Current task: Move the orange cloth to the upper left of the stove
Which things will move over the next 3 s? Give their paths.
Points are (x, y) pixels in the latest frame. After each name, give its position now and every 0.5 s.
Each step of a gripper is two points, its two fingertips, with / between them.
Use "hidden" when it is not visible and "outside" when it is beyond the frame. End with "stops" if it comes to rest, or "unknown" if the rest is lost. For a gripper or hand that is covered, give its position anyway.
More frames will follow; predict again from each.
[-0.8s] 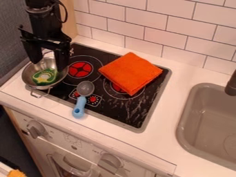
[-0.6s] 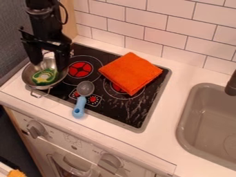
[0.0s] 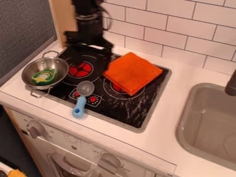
orange folded cloth: (131, 73) (131, 73) (131, 73) (126, 72) (106, 64) (87, 57) (75, 53)
black robot gripper: (78, 62)/(103, 71) (109, 57)/(131, 67) (118, 60)/(139, 69) (111, 66)/(131, 75) (92, 60)/(111, 67) (74, 54)/(91, 60) (62, 51)/(80, 56)

